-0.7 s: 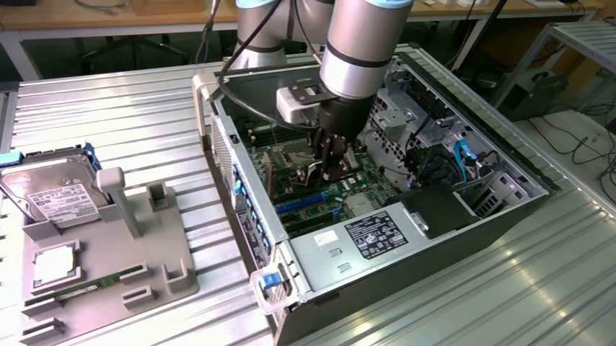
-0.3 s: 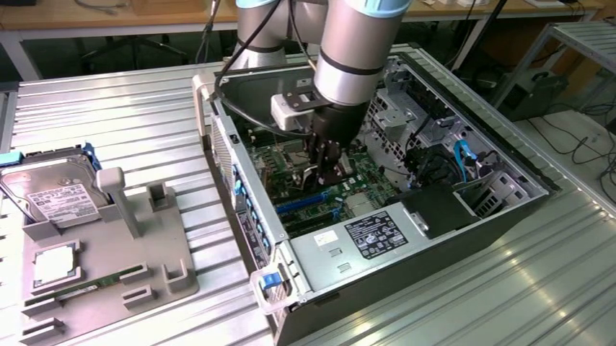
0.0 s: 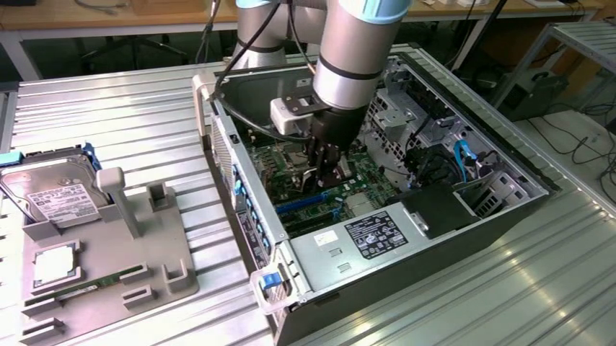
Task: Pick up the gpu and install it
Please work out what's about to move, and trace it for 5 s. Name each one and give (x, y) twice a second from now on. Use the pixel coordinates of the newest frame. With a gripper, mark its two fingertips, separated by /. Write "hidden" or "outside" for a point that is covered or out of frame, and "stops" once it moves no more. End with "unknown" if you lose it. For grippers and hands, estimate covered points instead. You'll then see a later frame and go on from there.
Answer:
graphics card: (306, 186) (304, 189) (303, 191) (302, 191) (301, 192) (300, 193) stops
gripper: (313, 183)/(318, 191) (311, 186)/(316, 194) (309, 187)/(314, 195) (309, 187)/(313, 195) (308, 187)/(312, 195) (307, 187)/(311, 195) (305, 188)/(309, 196) stops

